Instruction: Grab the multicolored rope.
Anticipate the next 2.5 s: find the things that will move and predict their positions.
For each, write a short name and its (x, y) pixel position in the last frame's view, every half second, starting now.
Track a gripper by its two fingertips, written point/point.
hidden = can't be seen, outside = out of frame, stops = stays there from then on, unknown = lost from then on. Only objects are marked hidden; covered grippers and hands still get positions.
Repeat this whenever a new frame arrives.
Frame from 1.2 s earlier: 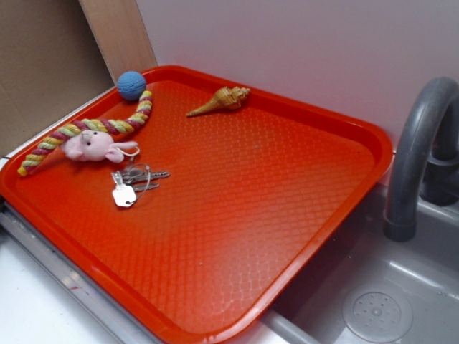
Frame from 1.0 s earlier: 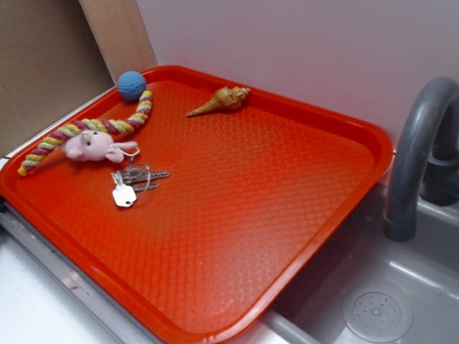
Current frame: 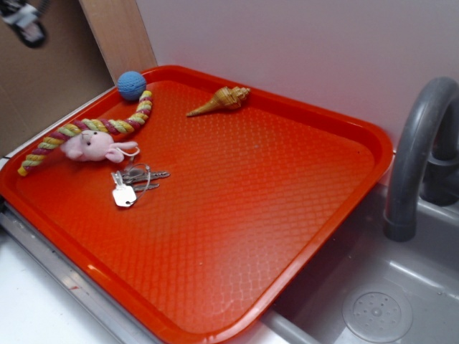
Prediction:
multicolored rope: (87, 126) (87, 126) (87, 126) (84, 126) (60, 88) (37, 50)
robot's right gripper: (25, 30)/(38, 40) (93, 85)/(105, 96) (107, 120)/(118, 135) (108, 126)/(117, 135) (88, 95)/(96, 102) (55, 30)/(61, 35)

